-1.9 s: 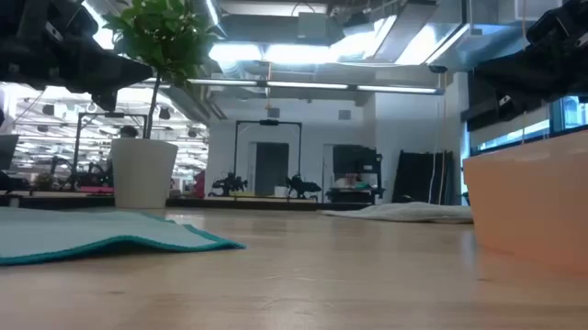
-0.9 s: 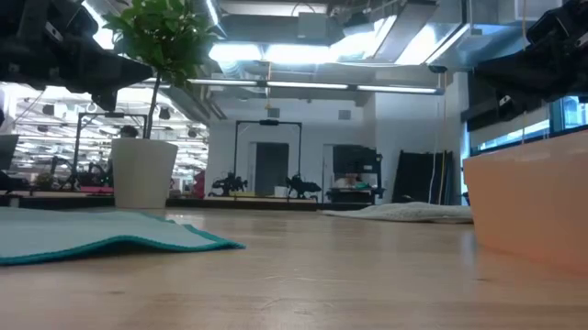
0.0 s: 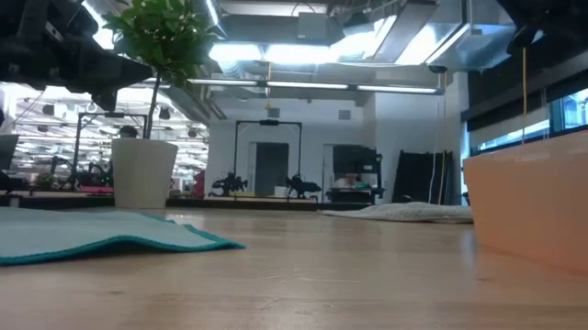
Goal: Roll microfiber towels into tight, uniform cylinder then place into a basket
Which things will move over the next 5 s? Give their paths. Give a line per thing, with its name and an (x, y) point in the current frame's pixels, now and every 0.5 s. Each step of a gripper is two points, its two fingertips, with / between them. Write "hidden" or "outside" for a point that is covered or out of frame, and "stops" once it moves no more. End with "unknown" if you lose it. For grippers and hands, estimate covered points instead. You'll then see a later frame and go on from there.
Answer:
robot's left gripper: (152, 71)/(152, 71) (155, 55)/(155, 55) outside (207, 5)/(207, 5) stops
robot's right gripper: outside outside (465, 15)/(465, 15) (508, 69)/(509, 70) (510, 95)/(527, 101) (498, 132)/(516, 133) (490, 174)/(506, 171) (514, 210)/(531, 206) (507, 214)/(522, 211) (500, 222)/(509, 221) (501, 222)/(501, 222)

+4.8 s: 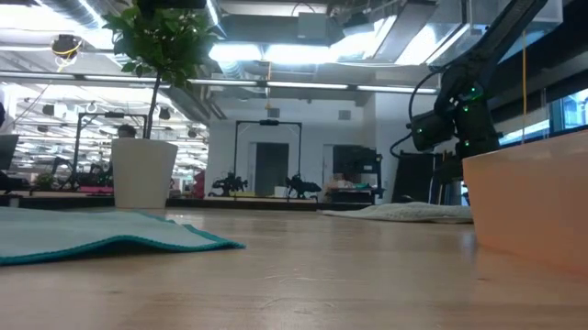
beige microfiber towel: (410, 213) (410, 212) (410, 211) (412, 206) (410, 197) (410, 195) (413, 197) (417, 200) stops
robot's left gripper: (207, 3)/(207, 3) (207, 3)/(207, 3) (214, 16)/(214, 16) (225, 41)/(225, 41) (240, 80)/(240, 80) (243, 101)/(244, 99) (269, 122)/(272, 118) (292, 166)/(295, 165) (290, 175)/(292, 176) (298, 192)/(300, 192) (298, 197)/(301, 195)
robot's right gripper: (502, 222)/(503, 222) (493, 218)/(494, 218) (487, 210)/(487, 210) (449, 183)/(449, 183) (418, 158)/(419, 158) (419, 157)/(420, 158) (447, 158)/(446, 158) (458, 156)/(457, 156) (460, 155)/(460, 155) stops

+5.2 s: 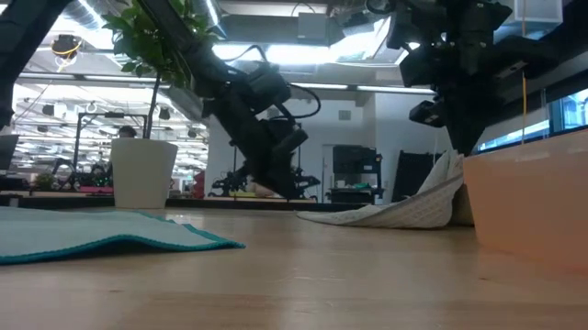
beige microfiber towel: (418, 201) (418, 201) (418, 201) (417, 201) (412, 200) (391, 191) (359, 170) (327, 149) (311, 134) (302, 134) (303, 131)
robot's left gripper: (294, 198)/(298, 196) (297, 210)/(301, 208) (300, 215)/(304, 213) (308, 214)/(308, 214) (304, 196)/(304, 196) (280, 158)/(280, 158) (257, 92)/(257, 92) (235, 61)/(235, 61) (231, 25)/(231, 25) (224, 31)/(224, 31) (239, 34)/(239, 34)
robot's right gripper: (464, 155)/(463, 155) (458, 154)/(457, 154) (458, 154)/(457, 154) (458, 154)/(458, 154) (467, 155)/(466, 156) (471, 140)/(471, 141) (446, 126)/(446, 126) (399, 98)/(399, 99) (404, 67)/(404, 67) (404, 67)/(404, 67) (381, 66)/(381, 67)

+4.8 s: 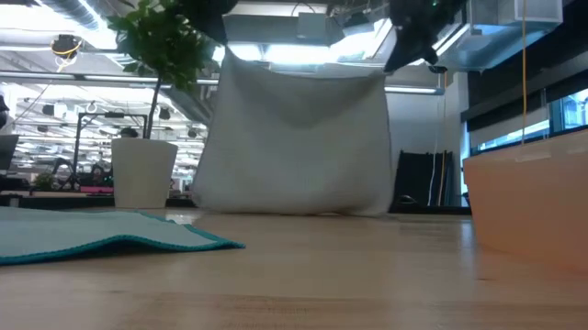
beige microfiber towel: (296, 142) (314, 114) (319, 131) (323, 148) (322, 165) (323, 178) (320, 190) (322, 198) (322, 198) (321, 200) (320, 207)
robot's left gripper: (231, 43)/(231, 43) (239, 22)/(239, 22) (227, 57)/(227, 57) (212, 54)/(212, 54) (198, 81)/(198, 81) (176, 113)/(176, 113) (204, 147)/(204, 147) (212, 167)/(212, 167) (214, 173)/(214, 173) (212, 173)/(212, 173) (218, 171)/(223, 172)
robot's right gripper: (383, 72)/(384, 72) (390, 45)/(390, 45) (416, 89)/(416, 89) (454, 118)/(454, 118) (469, 140)/(469, 141) (484, 158)/(484, 159) (440, 162)/(440, 162) (421, 180)/(422, 180) (405, 175)/(406, 175) (406, 180)/(406, 179) (399, 179)/(405, 176)

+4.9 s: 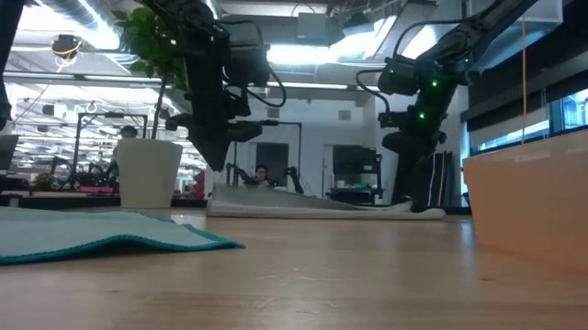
beige microfiber towel: (320, 206) (323, 212) (323, 212) (324, 213) (323, 214) (319, 216) (317, 216) (311, 218) (312, 221) (312, 221) (324, 222)
robot's left gripper: (219, 171)/(222, 172) (220, 176)/(227, 177) (232, 193)/(237, 194) (225, 216)/(230, 218) (228, 223)/(233, 223) (251, 198)/(257, 196) (229, 202)/(234, 203) (220, 221)/(224, 222) (240, 202)/(244, 200) (223, 219)/(226, 219) (231, 227)/(235, 226)
robot's right gripper: (400, 179)/(404, 177) (389, 174)/(395, 178) (410, 195)/(414, 199) (414, 204)/(419, 203) (414, 204)/(419, 203) (404, 197)/(409, 198) (414, 207)/(419, 208) (417, 219)/(422, 218) (403, 199)/(409, 201) (409, 207)/(414, 209) (393, 218)/(398, 218)

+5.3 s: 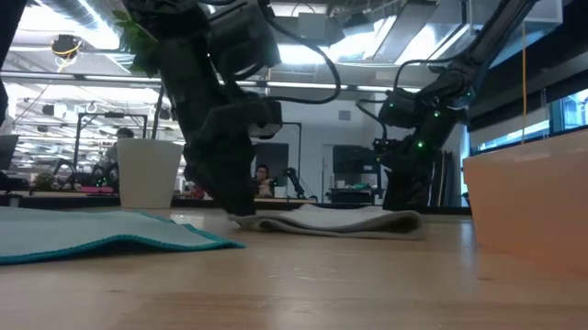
beige microfiber towel: (331, 223) (335, 223) (335, 223) (335, 223) (335, 223) (343, 221) (350, 219) stops
robot's left gripper: (248, 223)/(252, 221) (248, 182)/(250, 180) (230, 167)/(229, 164) (231, 167)/(229, 164) (231, 167)/(229, 164) (232, 166)/(231, 164) (235, 167)/(235, 164) (236, 167)/(235, 164) (235, 167)/(235, 164) (236, 167)/(236, 164) (240, 165)/(240, 162)
robot's right gripper: (384, 211)/(389, 211) (390, 171)/(388, 175) (429, 122)/(406, 134) (415, 147)/(381, 152) (389, 147)/(373, 157) (368, 182)/(369, 187) (364, 218)/(366, 218) (351, 187)/(353, 188) (427, 175)/(403, 182) (433, 201)/(402, 202) (427, 231)/(399, 226)

